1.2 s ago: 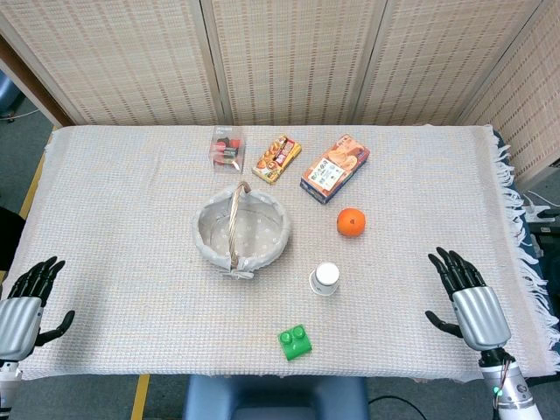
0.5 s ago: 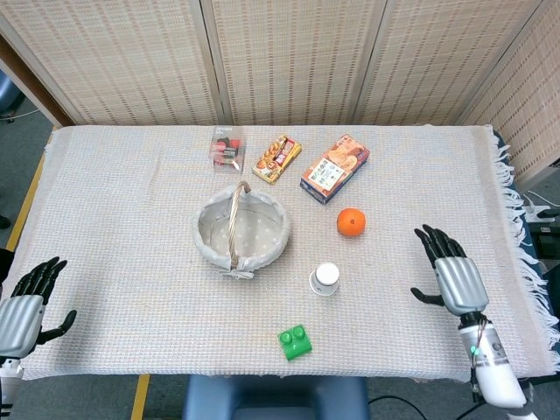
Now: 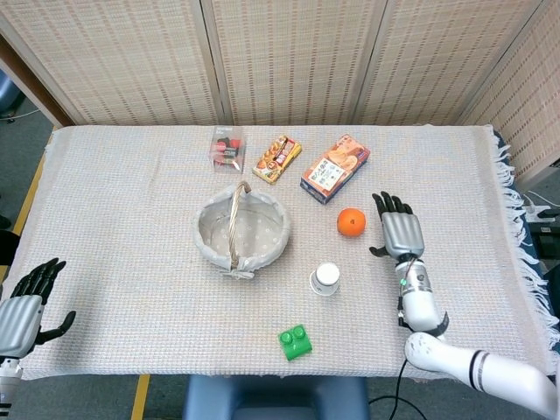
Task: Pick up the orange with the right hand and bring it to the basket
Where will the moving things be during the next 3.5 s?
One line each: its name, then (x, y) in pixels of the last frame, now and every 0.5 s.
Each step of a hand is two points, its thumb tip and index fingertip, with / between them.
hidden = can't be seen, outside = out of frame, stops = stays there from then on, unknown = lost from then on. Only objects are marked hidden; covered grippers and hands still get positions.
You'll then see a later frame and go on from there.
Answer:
orange: (351, 222) (351, 222) (342, 224) (309, 221) (270, 217) (263, 222) (257, 228) (251, 232)
right robot hand: (371, 249)/(374, 195) (349, 246)/(351, 195) (334, 238)/(339, 195) (299, 235)/(302, 194) (260, 234)/(259, 194) (306, 263)/(302, 217) (353, 292)/(345, 239) (390, 316)/(379, 257)

